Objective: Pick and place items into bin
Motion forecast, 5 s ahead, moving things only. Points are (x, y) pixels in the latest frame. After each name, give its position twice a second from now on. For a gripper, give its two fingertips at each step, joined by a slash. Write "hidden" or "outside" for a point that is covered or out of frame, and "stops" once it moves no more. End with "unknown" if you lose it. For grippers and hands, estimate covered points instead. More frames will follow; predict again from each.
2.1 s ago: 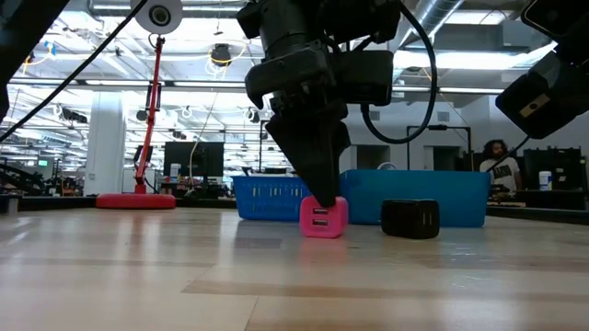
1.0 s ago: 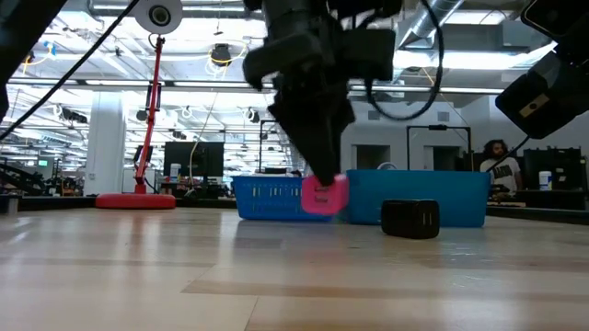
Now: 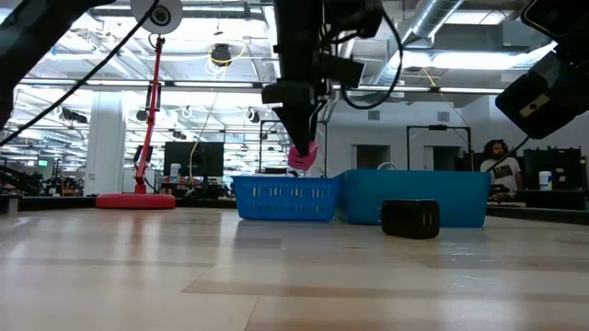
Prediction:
pink USB charger: (303, 155) (297, 159) (302, 192) (305, 207) stops
robot's left gripper: (310, 148)/(305, 153) (304, 151)/(300, 157) (294, 153)/(289, 156) outside outside outside outside outside outside outside outside
robot's right gripper: outside/(560, 89) outside/(560, 92) outside/(560, 91) (528, 12)/(500, 43) (453, 29)/(439, 59) (343, 42)/(342, 78) outside/(310, 63) (422, 98)/(438, 127) (418, 184)/(439, 200) (420, 198)/(436, 204) (417, 201)/(433, 205)

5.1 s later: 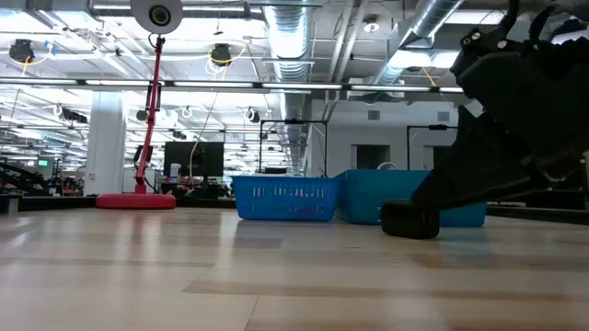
black USB charger: (410, 219) (410, 219) (410, 219) (410, 218) (378, 194) (288, 127) (287, 177) (270, 198) (263, 206) stops
robot's left gripper: outside outside outside outside outside outside outside outside outside (160, 19)/outside (163, 50)/(149, 27)
robot's right gripper: (415, 201)/(431, 205) (403, 216)/(420, 218) (385, 219)/(403, 219) (385, 222)/(398, 222) (354, 199)/(366, 203) (271, 130)/(284, 132) (268, 148)/(284, 151) (270, 151)/(289, 153) (266, 25)/(273, 54) outside outside/(456, 30)

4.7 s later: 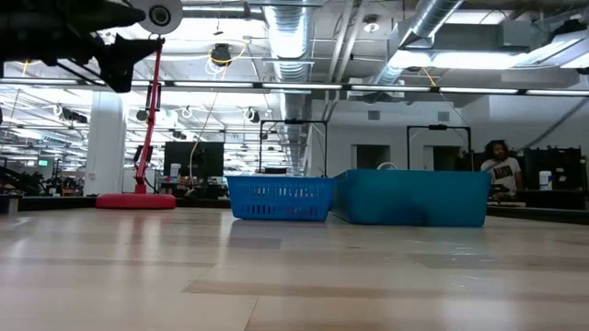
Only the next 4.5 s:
robot's left gripper: (161, 41)/(146, 16) (163, 50)/(149, 27) (154, 102)/(142, 84) (142, 132)/(127, 121) stops
robot's right gripper: outside (476, 37)/(459, 67) (476, 70)/(461, 95) stops

